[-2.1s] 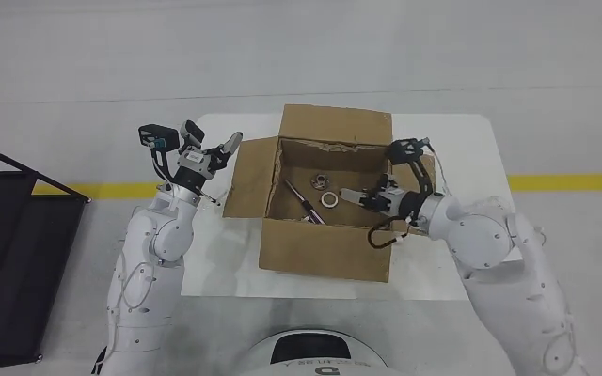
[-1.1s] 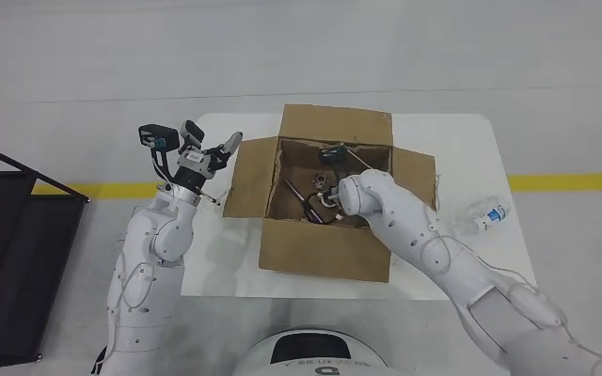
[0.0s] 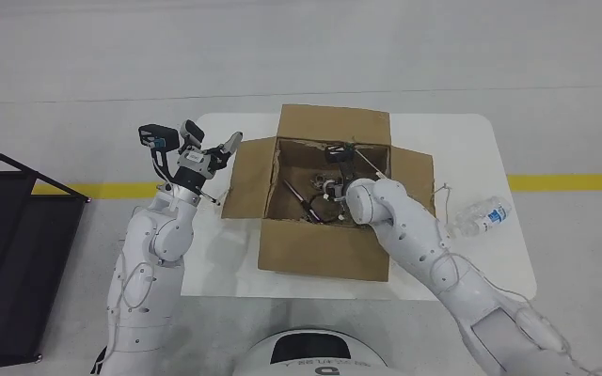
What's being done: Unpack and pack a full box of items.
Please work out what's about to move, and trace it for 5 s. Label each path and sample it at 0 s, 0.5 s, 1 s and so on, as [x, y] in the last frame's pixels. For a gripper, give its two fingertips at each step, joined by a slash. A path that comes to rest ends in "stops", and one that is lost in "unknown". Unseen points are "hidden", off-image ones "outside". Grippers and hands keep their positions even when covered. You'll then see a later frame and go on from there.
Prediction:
silver metal ring: [330, 187] [386, 172] [489, 211] [493, 253] [489, 253] [486, 250] [491, 252] stops
robot's right gripper: [334, 185]/[335, 185] [387, 169]/[387, 169] [487, 209]/[488, 210] [495, 252]/[496, 253] [493, 254]/[493, 255] [488, 250]/[490, 251] [491, 240]/[498, 246] [489, 195]/[505, 200] [445, 198]/[477, 193] [344, 208]/[390, 178] [294, 197]/[334, 164]

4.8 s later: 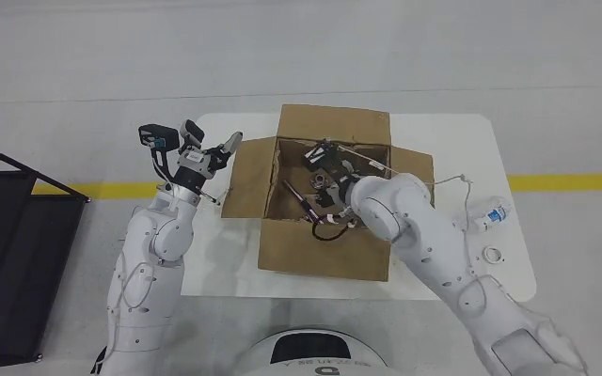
round metal flange: [319, 180] [319, 180] [319, 180] [319, 180] [316, 182] [326, 182] [365, 166] [441, 201] [465, 241] [465, 251] [462, 254]
robot's right gripper: [304, 200]/[347, 167] [293, 191]/[324, 166] [307, 183]/[326, 170] [307, 181]/[319, 173] [308, 176]/[312, 173] [328, 186]/[333, 183] [356, 159]/[362, 157] [446, 189]/[453, 189] [472, 241]/[477, 244] [469, 244]/[475, 247] [467, 246]/[473, 249]

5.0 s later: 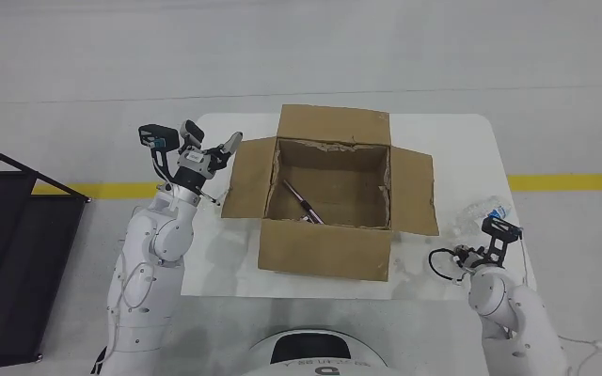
robot's right gripper: [467, 246]/[473, 249] [460, 244]/[466, 247] [456, 244]/[468, 250] [467, 226]/[491, 236] [380, 176]/[412, 169] [291, 182]/[344, 163] [290, 182]/[346, 162] [294, 182]/[347, 168] [301, 199]/[327, 188] [296, 206]/[315, 197] [298, 207]/[315, 201]

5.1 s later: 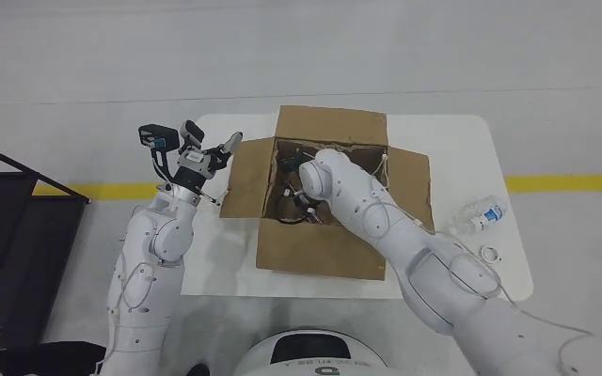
metal rod with black band: [305, 205] [309, 196] [313, 186] [344, 194] [391, 215] [438, 235] [442, 238] [431, 236] stops
robot's right gripper: [300, 207]/[313, 202] [299, 195]/[303, 193] [305, 189]/[310, 187] [333, 166]/[339, 165] [425, 208]/[429, 208] [441, 233]/[443, 234] [448, 233]/[450, 235] [428, 229]/[431, 232] [431, 220]/[434, 223] stops

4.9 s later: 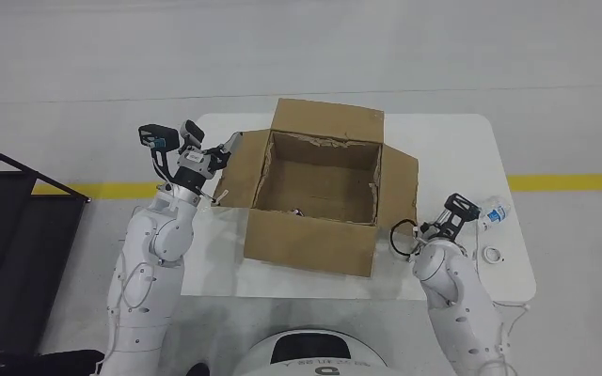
robot's right gripper: [434, 222]/[437, 224] [435, 223]/[438, 225] [433, 223]/[444, 230] [438, 223]/[454, 234] [450, 214]/[472, 232] [418, 198]/[453, 214] [335, 178]/[393, 179] [310, 186]/[366, 178] [280, 194]/[331, 178] [271, 224]/[317, 196] [286, 208]/[334, 188]

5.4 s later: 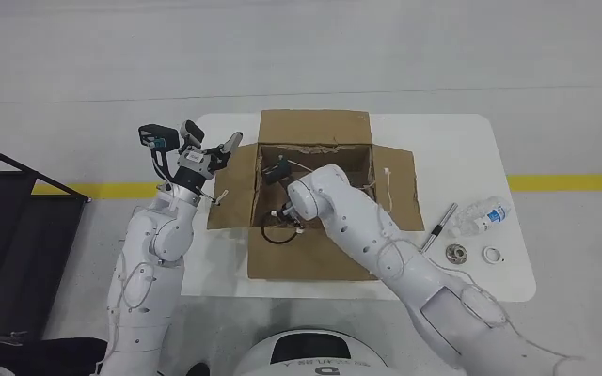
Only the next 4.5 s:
small metal block: [293, 222] [293, 222] hidden hidden [333, 167] [377, 176] [416, 183] [431, 188] [433, 197] [433, 201]
robot's right gripper: [274, 221]/[313, 199] [277, 225]/[310, 209] [291, 224]/[304, 218] [294, 192]/[308, 188] [304, 184]/[319, 180] [396, 164]/[412, 168] [399, 175]/[413, 179] [429, 181]/[438, 192] [433, 188]/[441, 200] [431, 194]/[439, 207]

